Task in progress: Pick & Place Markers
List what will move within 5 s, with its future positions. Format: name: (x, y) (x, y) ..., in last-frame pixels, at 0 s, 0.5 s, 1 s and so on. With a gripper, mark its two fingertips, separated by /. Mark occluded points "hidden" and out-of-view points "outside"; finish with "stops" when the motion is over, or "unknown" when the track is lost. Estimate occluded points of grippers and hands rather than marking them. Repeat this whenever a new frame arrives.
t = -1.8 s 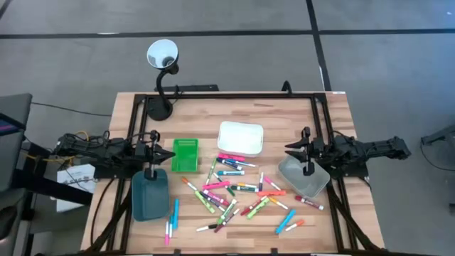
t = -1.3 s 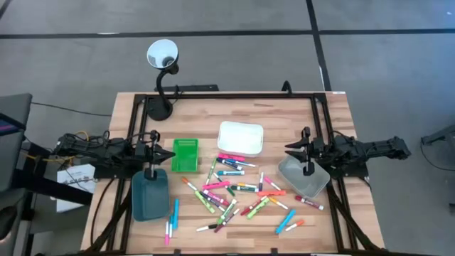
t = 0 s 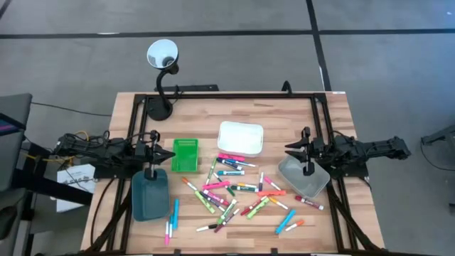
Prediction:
robot's left gripper: (176, 155)/(176, 155) (176, 155)/(176, 155) (176, 155)/(176, 155) (176, 155)/(176, 155) (175, 154)/(175, 154) (163, 142)/(163, 142) (189, 142)/(190, 148) (220, 159)/(221, 166) (214, 180)/(215, 186) stops
robot's right gripper: (285, 151)/(285, 147) (285, 151)/(285, 147) (285, 151)/(285, 147) (285, 151)/(285, 147) (285, 151)/(285, 147) (285, 151)/(285, 147) (285, 150)/(285, 146) (292, 134)/(293, 130) (294, 136)/(294, 132) (287, 143)/(288, 135) (285, 144)/(285, 136)

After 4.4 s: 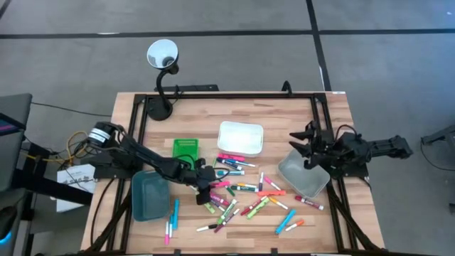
pink highlighter: (216, 185) (215, 184) (216, 180) (194, 178) (177, 180) (164, 184) (153, 187) stops
robot's left gripper: (214, 180)/(214, 187) (214, 182)/(214, 185) (216, 180)/(216, 183) (193, 174)/(194, 177) (158, 196)/(159, 199) (149, 185)/(151, 187) (151, 184)/(155, 189) (166, 182)/(168, 188) (190, 163)/(192, 170) (193, 145)/(196, 150) (192, 135)/(196, 140)
robot's right gripper: (288, 142)/(289, 134) (285, 144)/(285, 136) (286, 143)/(286, 135) (287, 141)/(287, 134) (287, 141)/(288, 133) (287, 141)/(288, 133) (282, 142)/(282, 134) (255, 159)/(256, 150) (260, 188)/(259, 180) (264, 197)/(263, 190) (265, 196)/(265, 191)

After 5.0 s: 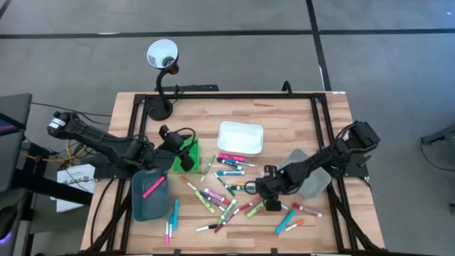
orange-red highlighter: hidden (261, 186) (242, 172) (226, 161) (216, 160) (195, 165) (175, 171) (159, 179) (149, 190) (148, 194) (159, 197)
robot's left gripper: (192, 135)/(196, 140) (192, 131)/(197, 136) (227, 160)/(227, 167) (231, 158)/(231, 169) (231, 158)/(231, 161) (225, 159)/(225, 162) (177, 172)/(177, 175) (152, 188)/(153, 190) (147, 192)/(149, 194) (146, 192)/(148, 195) (147, 191)/(151, 198)
robot's right gripper: (265, 196)/(265, 191) (254, 189)/(253, 187) (235, 162)/(235, 158) (222, 160)/(222, 156) (218, 159)/(217, 155) (218, 165)/(217, 153) (217, 162)/(217, 147) stops

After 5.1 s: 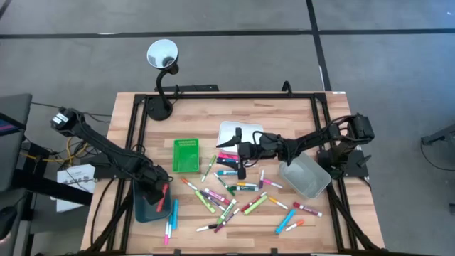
light green highlighter: (204, 202) (204, 202) (204, 202) (204, 202) (203, 203) (205, 200) (175, 184) (153, 186) (153, 189) (163, 197) (162, 198)
robot's left gripper: (147, 191)/(152, 198) (165, 192)/(169, 197) (187, 188)/(189, 194) (201, 191)/(199, 198) (199, 195)/(197, 201) (198, 197)/(197, 200) (167, 182)/(168, 185) (141, 192)/(142, 194) (146, 189)/(148, 192) (160, 189)/(163, 194) (187, 207)/(189, 212)
robot's right gripper: (216, 162)/(216, 148) (214, 161)/(213, 146) (214, 160)/(213, 145) (215, 165)/(214, 151) (216, 169)/(215, 155) (217, 169)/(216, 156) (218, 170)/(216, 156) (218, 169)/(217, 156) (218, 174)/(216, 161) stops

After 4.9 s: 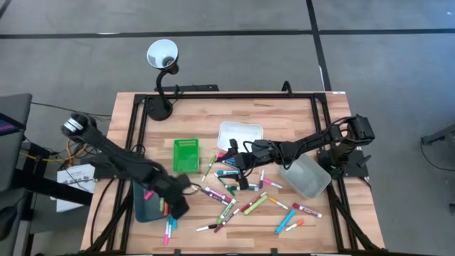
blue highlighter: (176, 214) (176, 214) (176, 214) (178, 216) (185, 219) (187, 218) (187, 219) (188, 217) (183, 207) (158, 181) (155, 185)
robot's left gripper: (185, 203)/(187, 207) (187, 203)/(187, 208) (175, 200)/(176, 205) (175, 204)/(176, 209) (185, 210)/(186, 214) (190, 212)/(192, 217) (194, 206)/(192, 211) (189, 211)/(186, 218) (193, 200)/(193, 203) (152, 181)/(153, 184) (150, 183)/(153, 188)

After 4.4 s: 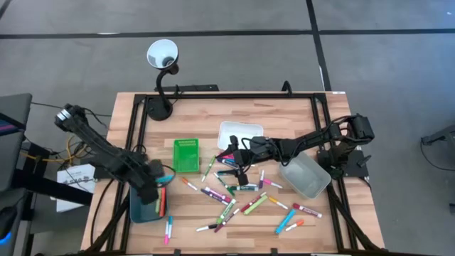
orange-red highlighter: (162, 202) (162, 199) (163, 196) (163, 194) stops
blue highlighter: (159, 181) (156, 184) (153, 187) stops
dark green dry-erase marker: (245, 188) (245, 188) (245, 188) (245, 188) (245, 188) (245, 188) (244, 187) (243, 181) (241, 175) stops
robot's left gripper: (156, 180)/(156, 183) (151, 183)/(154, 187) (164, 189)/(166, 194) (187, 176)/(188, 181) (211, 163)/(211, 171) (212, 147)/(213, 156) (207, 141)/(208, 149) stops
robot's right gripper: (218, 172)/(215, 159) (219, 173)/(216, 159) (219, 172)/(216, 159) (220, 174)/(217, 160) (232, 186)/(230, 174) (244, 194)/(243, 182) (244, 191)/(243, 181) (243, 187)/(242, 179) (241, 180)/(240, 172) (242, 180)/(242, 175) (243, 179)/(243, 175)

